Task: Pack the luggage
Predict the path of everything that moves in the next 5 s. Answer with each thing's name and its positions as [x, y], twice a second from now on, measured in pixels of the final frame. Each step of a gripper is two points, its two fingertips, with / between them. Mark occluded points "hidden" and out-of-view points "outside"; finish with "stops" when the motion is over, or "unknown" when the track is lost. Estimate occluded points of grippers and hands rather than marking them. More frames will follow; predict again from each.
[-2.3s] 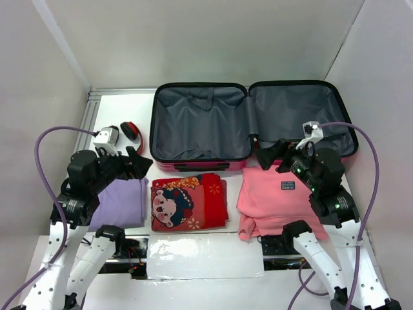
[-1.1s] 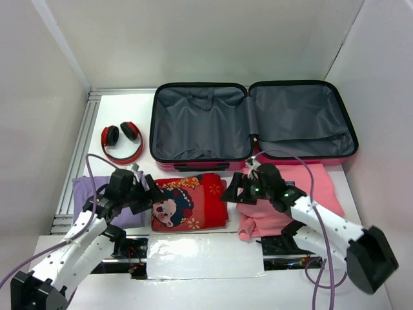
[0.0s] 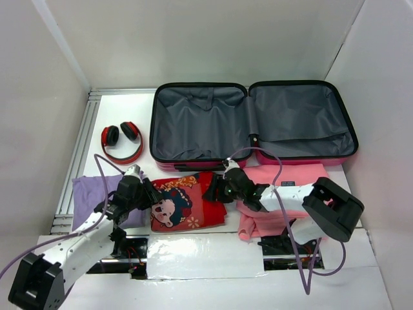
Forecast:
red cartoon-print sweater: [188, 202] [186, 202] [189, 164] [196, 114] [199, 103] [196, 109] stops
robot's left gripper: [155, 200]/[163, 196] [160, 199]/[164, 197] [155, 168]/[160, 168] [172, 97]/[176, 96] [178, 94]/[181, 93] [168, 102]/[172, 101] [160, 101]/[175, 95] [154, 69]/[175, 65] [214, 190]/[233, 194] [237, 198]/[255, 199] [251, 196]/[253, 196]
robot's right gripper: [203, 197]/[213, 197] [208, 202]/[211, 202] [206, 173]/[209, 173] [225, 98]/[228, 98] [220, 103]/[223, 103] [211, 105]/[214, 105] [210, 108]/[223, 109] [222, 73]/[242, 73] [263, 120]/[285, 124] [264, 138]/[286, 141] [264, 143]/[285, 145]

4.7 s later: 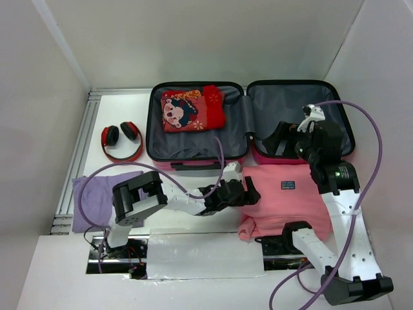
folded pink sweatshirt: [288, 201] [275, 205] [223, 207] [208, 207] [208, 207] [208, 206] [203, 183] [190, 107] [203, 101] [199, 103] [197, 108]
robot's left gripper: [243, 197]/[259, 195] [234, 200]/[236, 200] [178, 205]/[181, 205] [167, 205]/[170, 205] [165, 206]/[177, 203] [174, 204]/[176, 203] [168, 178]/[170, 178] [155, 99]/[157, 98] [175, 97]/[177, 97] [166, 99]/[168, 98] [164, 97]/[165, 96]
robot's right gripper: [264, 141]/[285, 143] [263, 152]/[283, 156] [254, 175]/[272, 181] [240, 193]/[257, 198] [234, 196]/[247, 199] [238, 200]/[241, 200] [233, 172]/[236, 172] [220, 97]/[223, 97] [226, 94]/[229, 95] [223, 97]/[226, 97] [222, 99]/[225, 100]

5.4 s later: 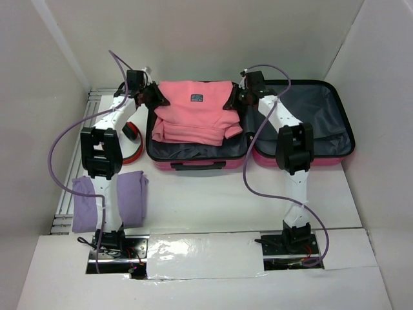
folded purple shirt: [110, 201] [110, 201] [110, 201] [110, 201] [110, 201] [110, 201] [110, 201] [110, 201] [125, 202] [168, 202] [201, 201]
robot's left gripper: [166, 104]/[167, 103] [152, 97]/[168, 91] [157, 71]/[166, 68] [169, 103]/[171, 102] [159, 93]/[176, 88] [79, 126]/[100, 113] [84, 161]/[104, 147] [87, 161]/[107, 148] [94, 160]/[114, 148] [124, 174]/[142, 168] [158, 202]/[173, 197]
robot's right gripper: [225, 108]/[228, 109] [222, 94]/[236, 97] [224, 75]/[229, 75] [221, 103]/[222, 103] [215, 92]/[229, 92] [175, 126]/[192, 118] [148, 206]/[166, 200] [131, 199]/[148, 197] [150, 198]/[150, 198] [200, 203]/[201, 203] [232, 198]/[234, 198]

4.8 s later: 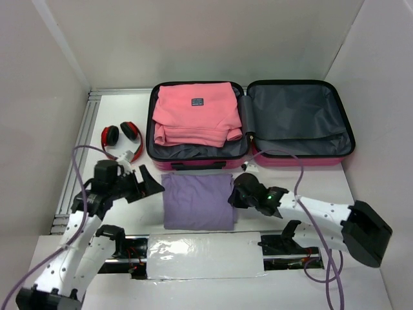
folded purple shirt: [199, 201] [202, 201] [203, 201] [203, 197] [201, 175] [199, 127] [198, 103] [198, 105] stops
robot's left gripper: [149, 194]/[164, 188] [163, 205]/[181, 202] [170, 198]/[183, 194] [178, 197]/[178, 197] [179, 163]/[179, 163] [164, 84]/[164, 84] [174, 103]/[174, 103] [158, 103]/[172, 97] [172, 67]/[175, 66] [176, 94]/[180, 92] [115, 77]/[131, 72]
robot's right gripper: [229, 200]/[230, 200] [232, 201]/[234, 201] [232, 198]/[233, 199] [232, 198]/[233, 198] [222, 162]/[222, 162] [227, 85]/[227, 86] [224, 107]/[225, 107] [222, 89]/[235, 90] [221, 77]/[225, 76] [217, 97]/[222, 97] [208, 73]/[222, 70]

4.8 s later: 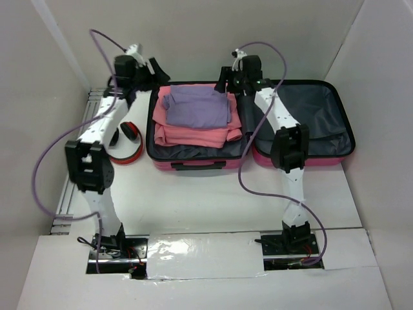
red and black headphones: [122, 142] [122, 142] [122, 142] [122, 142] [124, 134] [122, 108] [146, 105] [185, 124] [196, 136] stops
robot's left gripper: [155, 81]/[168, 77] [111, 148]/[124, 136] [113, 172]/[120, 156] [117, 169]/[121, 157] [119, 160]/[119, 160] [111, 136]/[111, 136] [143, 117]/[143, 117] [166, 127]/[166, 127] [175, 142]/[175, 142] [166, 136]/[184, 137] [129, 107]/[150, 101]
robot's right gripper: [214, 88]/[225, 88] [192, 91]/[207, 85] [194, 125]/[209, 120] [198, 122]/[215, 117] [210, 118]/[228, 113] [229, 118]/[248, 117] [245, 116]/[265, 118] [257, 119]/[277, 122] [261, 124]/[280, 128] [268, 127]/[288, 135] [293, 135]/[311, 150]

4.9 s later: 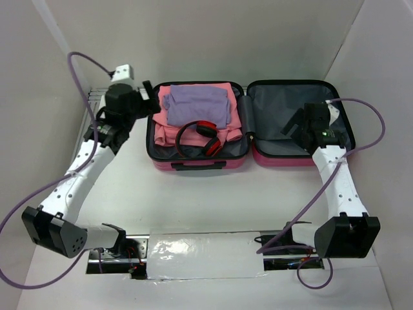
folded pink sweatshirt: [197, 114] [197, 114] [197, 114] [197, 115] [187, 115] [183, 115] [185, 115] [185, 115] [185, 115] [185, 115] [179, 114]
folded purple shirt: [197, 107] [197, 107] [197, 107] [197, 107] [187, 107] [183, 106] [186, 106] [186, 106] [186, 106] [186, 106] [179, 106]
red and black headphones: [198, 138] [198, 138] [198, 138] [198, 139] [186, 139] [182, 139] [184, 139] [184, 139] [184, 139] [184, 139] [178, 138]
pink hard-shell suitcase: [250, 125] [250, 125] [250, 125] [249, 124] [237, 112] [231, 103] [236, 126] [237, 126] [237, 126] [236, 125] [231, 111]
robot's left gripper: [136, 104]/[158, 99] [122, 136]/[141, 127] [123, 135]/[142, 127] [128, 142]/[146, 134] [135, 148]/[152, 140] [134, 150]/[150, 143] [135, 153]/[151, 145] [128, 154]/[144, 146] stops
robot's right gripper: [287, 132]/[307, 146] [300, 149]/[315, 166] [306, 155]/[317, 169] [317, 156]/[317, 156] [299, 119]/[302, 121] [160, 123]/[160, 123] [172, 106]/[185, 104] [293, 130]/[308, 149] [301, 148]/[309, 167] [310, 167]/[310, 167] [308, 132]/[310, 133]

